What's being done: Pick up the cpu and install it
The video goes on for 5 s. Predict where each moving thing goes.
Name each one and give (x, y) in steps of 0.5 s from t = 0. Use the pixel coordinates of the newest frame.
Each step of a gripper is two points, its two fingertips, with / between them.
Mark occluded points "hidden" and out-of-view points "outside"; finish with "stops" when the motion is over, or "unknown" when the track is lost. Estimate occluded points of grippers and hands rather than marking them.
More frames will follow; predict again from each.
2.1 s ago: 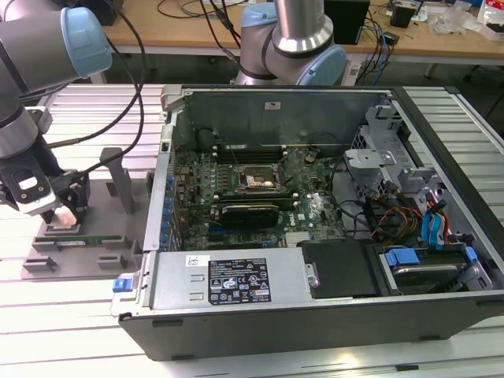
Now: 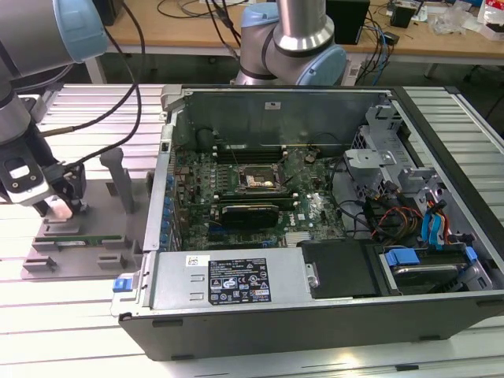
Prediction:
square silver CPU: (58, 211) (56, 209) (54, 206) (52, 204) (50, 201) (48, 199) (45, 195) (42, 192) (40, 189) (38, 186) (36, 183)
gripper: (79, 211)/(52, 213) (78, 208)/(50, 210) (76, 206)/(49, 208) (75, 203)/(47, 205) (73, 200)/(45, 202) (72, 198)/(43, 200) (69, 194)/(41, 196) (67, 191)/(38, 193) (65, 188)/(36, 190) (64, 185)/(34, 187) (61, 182)/(31, 184)

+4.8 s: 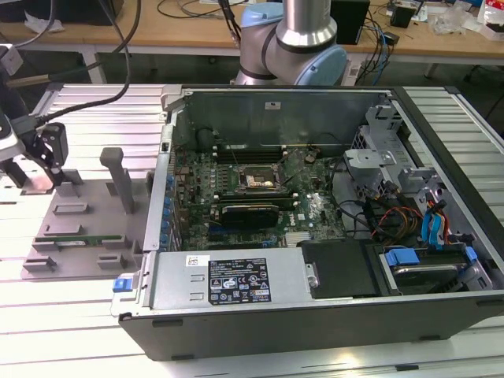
square silver CPU: (37, 184) (34, 181) (32, 178) (29, 174) (27, 171) (23, 166) (20, 160) (16, 155) (13, 150) (10, 146) (8, 144)
gripper: (63, 184)/(32, 186) (60, 180)/(29, 182) (58, 177)/(27, 179) (56, 174)/(25, 176) (54, 171)/(22, 172) (51, 167)/(19, 168) (48, 162)/(15, 163) (45, 156)/(11, 158) (42, 152)/(8, 154) (39, 148)/(5, 150) (38, 146)/(3, 148)

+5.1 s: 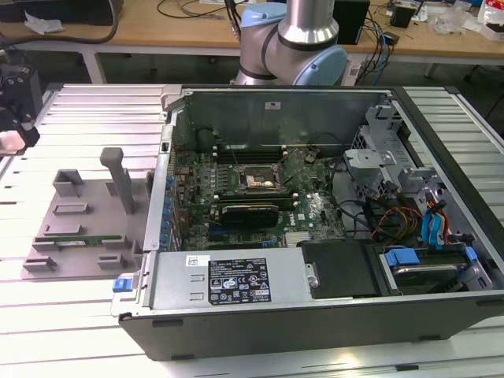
square silver CPU: (7, 143) (5, 141) (2, 135) (0, 128) (1, 126) (4, 124) (15, 124) (28, 124) (46, 124) (65, 124) (83, 124)
gripper: (37, 145)/(2, 147) (36, 143)/(0, 144) (32, 137)/outside (28, 131)/outside (26, 127)/outside (34, 127)/outside (45, 127)/(8, 129) (60, 127)/(23, 129) (79, 127)/(42, 129) (92, 127)/(56, 129) (107, 127)/(71, 129)

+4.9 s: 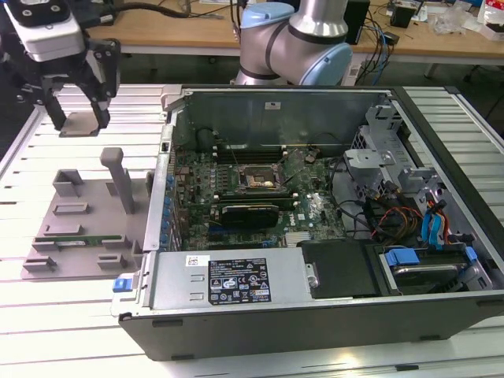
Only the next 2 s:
square silver CPU: (80, 124) (96, 125) (113, 125) (130, 125) (147, 125)
gripper: (104, 127)/(68, 129) (124, 127)/(88, 129) (144, 127)/(109, 128) (156, 127)/(121, 129) (170, 127)/(136, 129)

